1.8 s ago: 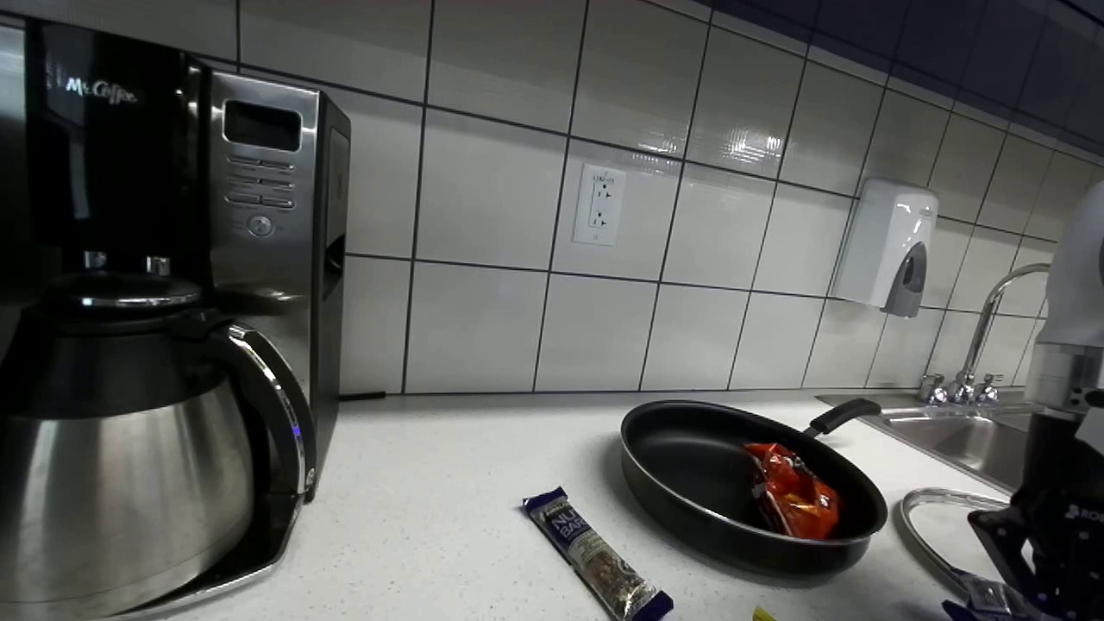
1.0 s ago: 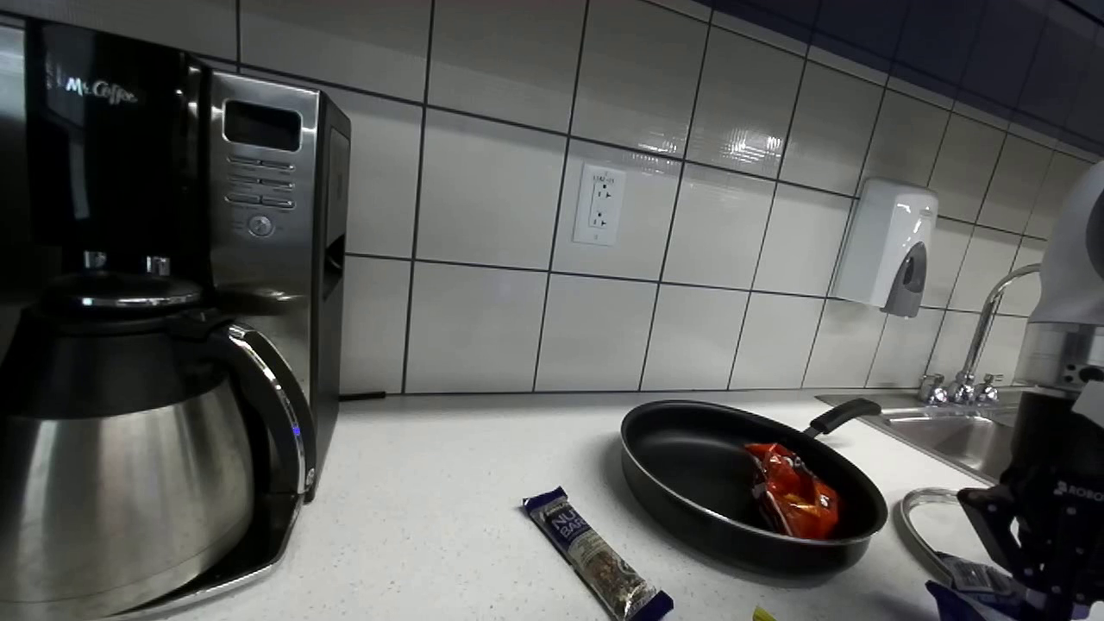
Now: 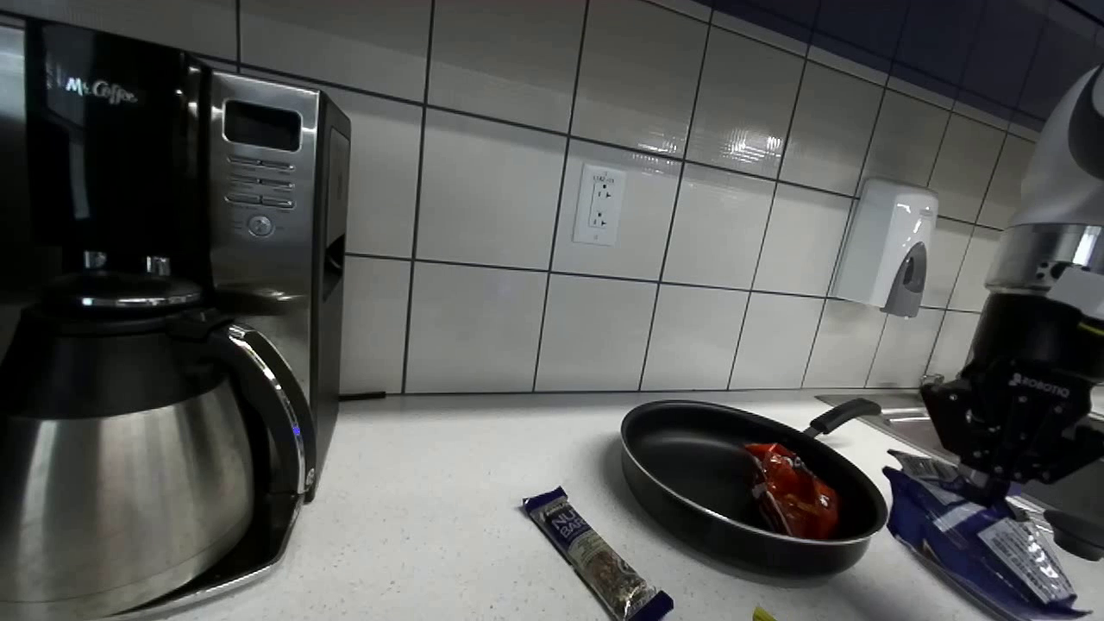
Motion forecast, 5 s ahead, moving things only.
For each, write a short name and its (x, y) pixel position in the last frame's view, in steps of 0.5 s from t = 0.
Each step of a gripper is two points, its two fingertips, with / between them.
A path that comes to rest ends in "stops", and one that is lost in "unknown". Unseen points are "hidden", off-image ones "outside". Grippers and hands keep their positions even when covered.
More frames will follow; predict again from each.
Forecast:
blue snack bag: (980, 535) (895, 483) (812, 437) (752, 430) (714, 423) (709, 412) (704, 401) (700, 397) (697, 408) (695, 419) (696, 432)
red Doritos bag: (794, 492) (794, 492) (794, 492) (791, 491) (781, 488) (774, 485) (767, 483) (763, 482) (766, 483) (769, 484) (775, 486)
gripper: (976, 519)/(975, 518) (902, 449)/(901, 449) (818, 424)/(817, 424) (760, 418)/(759, 418) (720, 412)/(720, 412) (710, 403)/(710, 403) (710, 399)/(710, 399) (709, 382)/(708, 381) (702, 384)/(701, 384) (697, 400)/(697, 400) (708, 416)/(708, 416)

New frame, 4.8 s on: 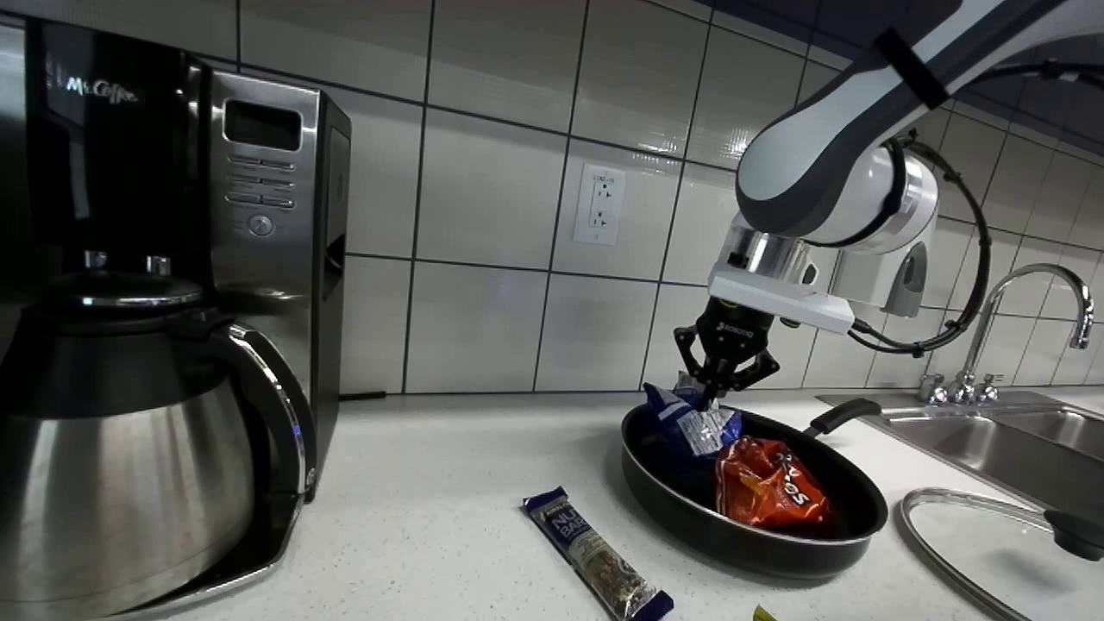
blue snack bag: (693, 426) (701, 440) (707, 452) stops
red Doritos bag: (771, 485) (782, 488) (792, 490) stops
gripper: (701, 411)/(701, 411) (718, 427)/(718, 427) (724, 440)/(724, 439) (730, 442)/(718, 438) (747, 439)/(695, 424) (748, 411)/(679, 394) (734, 392)/(662, 378) (719, 395)/(639, 381) (704, 412)/(616, 404) (669, 438)/(577, 449) (641, 472)/(563, 509)

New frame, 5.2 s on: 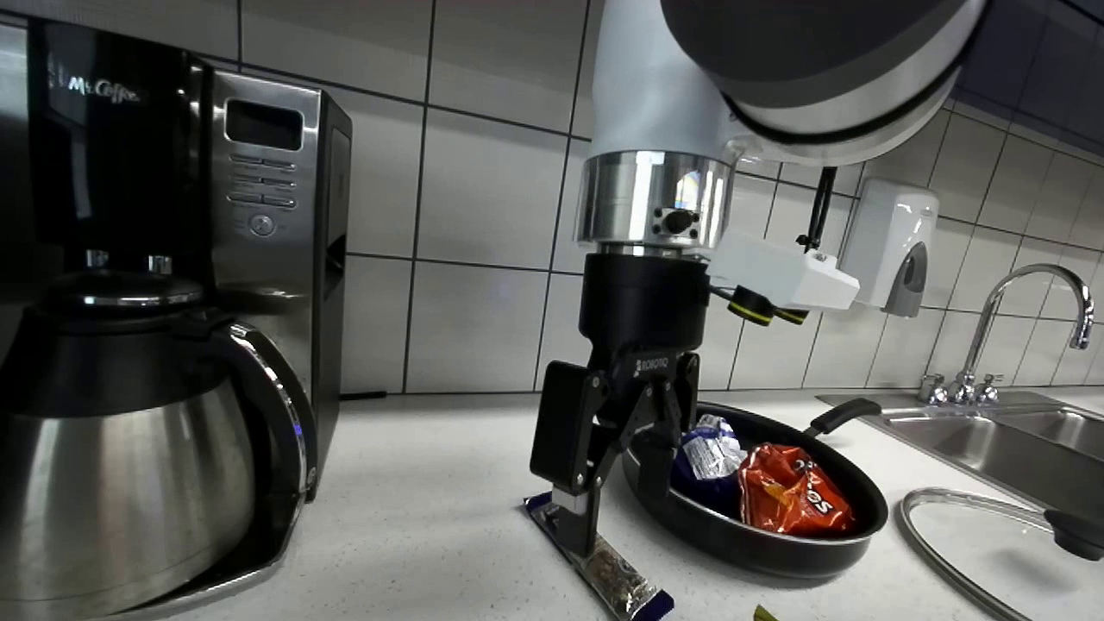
gripper: (645, 494)/(580, 544) (696, 546)/outside (724, 584)/outside (746, 613)/outside (749, 619)/outside outside outside outside outside outside (793, 557)/(793, 558)

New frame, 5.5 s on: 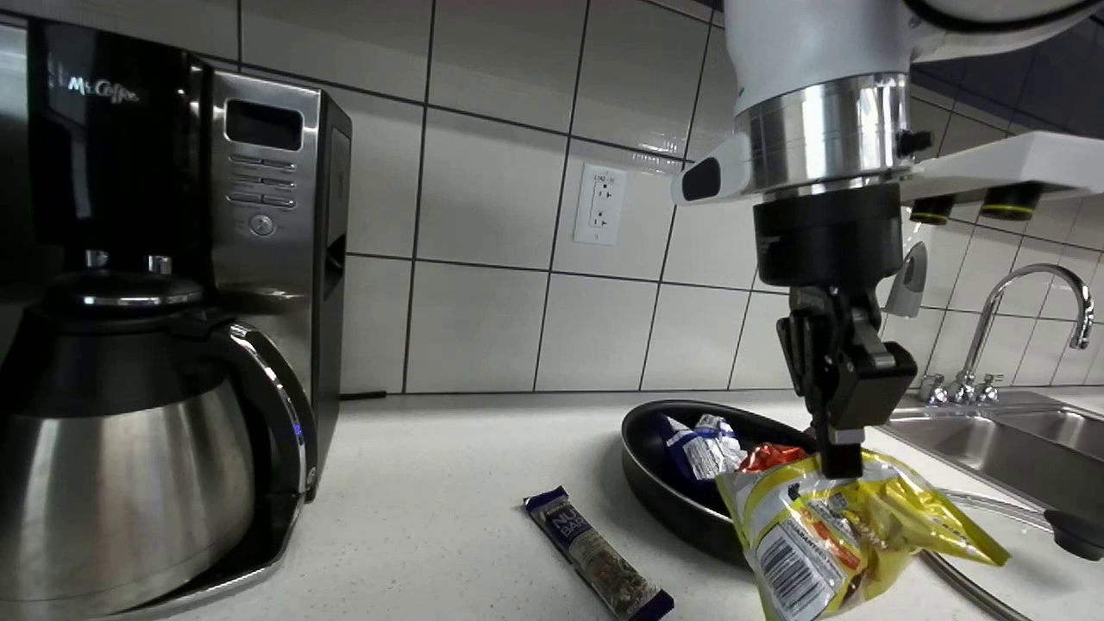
yellow snack bag: (842, 531) (849, 481) (823, 474) (803, 471) (785, 478) (771, 485) (769, 488) (764, 487) (745, 487) (733, 487) (731, 486)
gripper: (835, 470)/(836, 470) (848, 423)/(849, 424) (823, 426)/(823, 427) (812, 431)/(812, 431) (804, 440)/(804, 441) (786, 462)/(786, 463) (791, 470)/(791, 471) (787, 469)/(786, 469) (755, 475)/(755, 476) (737, 483)/(737, 484) (746, 472)/(724, 490)

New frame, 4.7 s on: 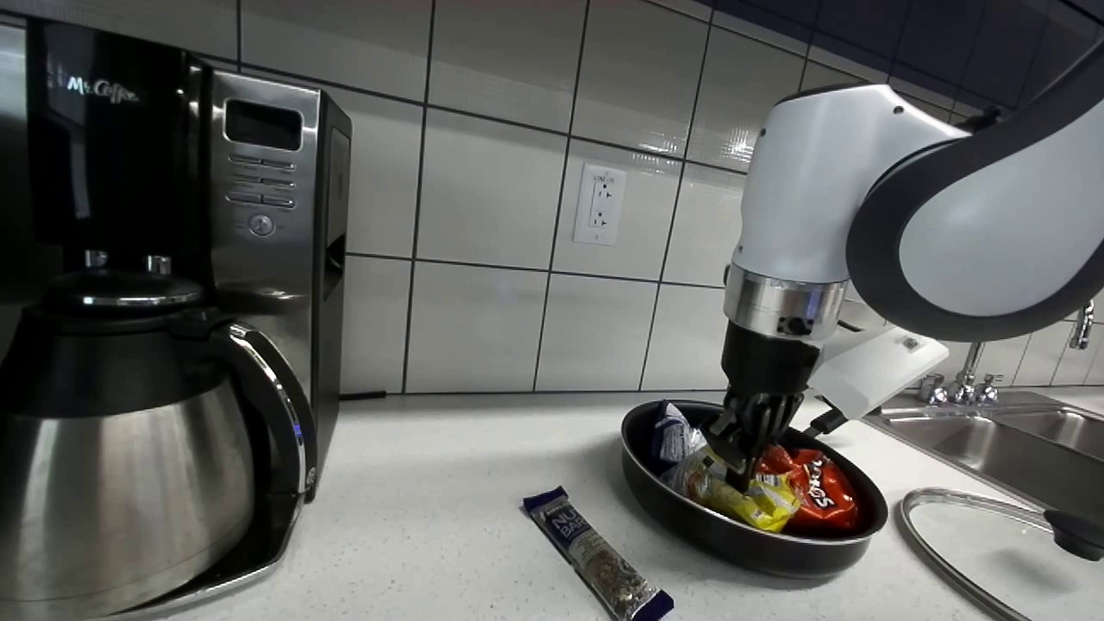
gripper: (738, 482)/(734, 485) (750, 461)/(719, 485) (769, 425)/(718, 459) (827, 438)/(775, 473) (952, 466)/(897, 502) (1051, 494)/(984, 518) (1099, 501)/(1024, 510) outside/(1077, 514) outside outside/(1086, 539) outside/(1063, 545)

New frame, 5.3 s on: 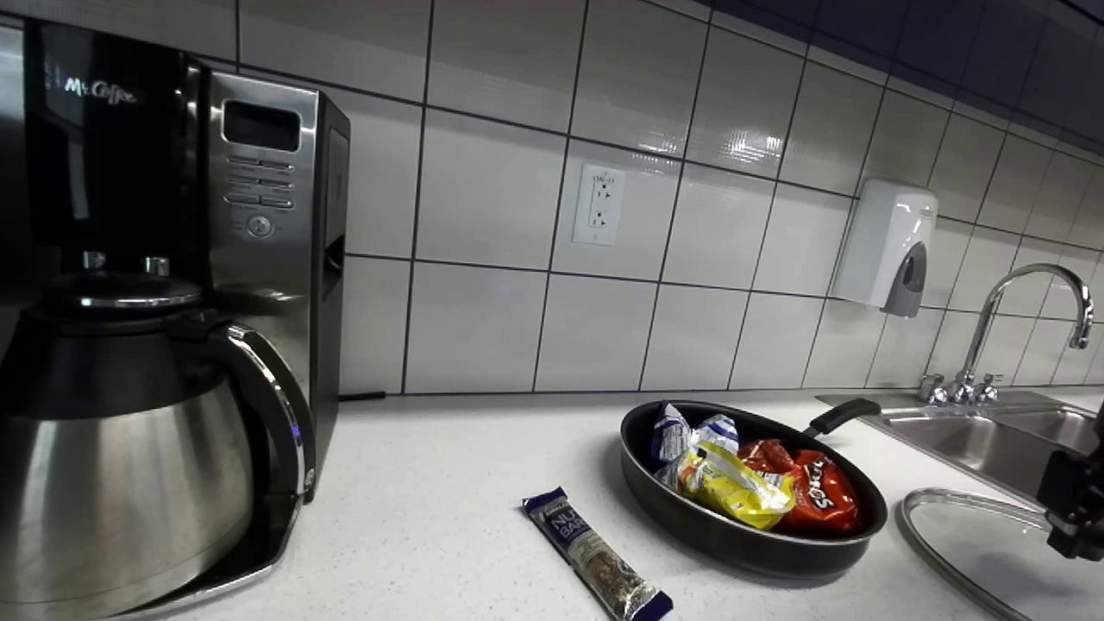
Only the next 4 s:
glass pan lid: (1042, 562) (1045, 562) (1042, 554) (1039, 522) (1037, 490) (997, 468) (945, 448) (873, 445) (815, 454)
gripper: outside/(1065, 552) outside/(1068, 555) outside/(1056, 535) outside/(1067, 498) (1090, 457)/(1049, 464) (1031, 427)/(995, 436) (954, 397)/(926, 407) (883, 391)/(859, 405) (818, 403)/(797, 420)

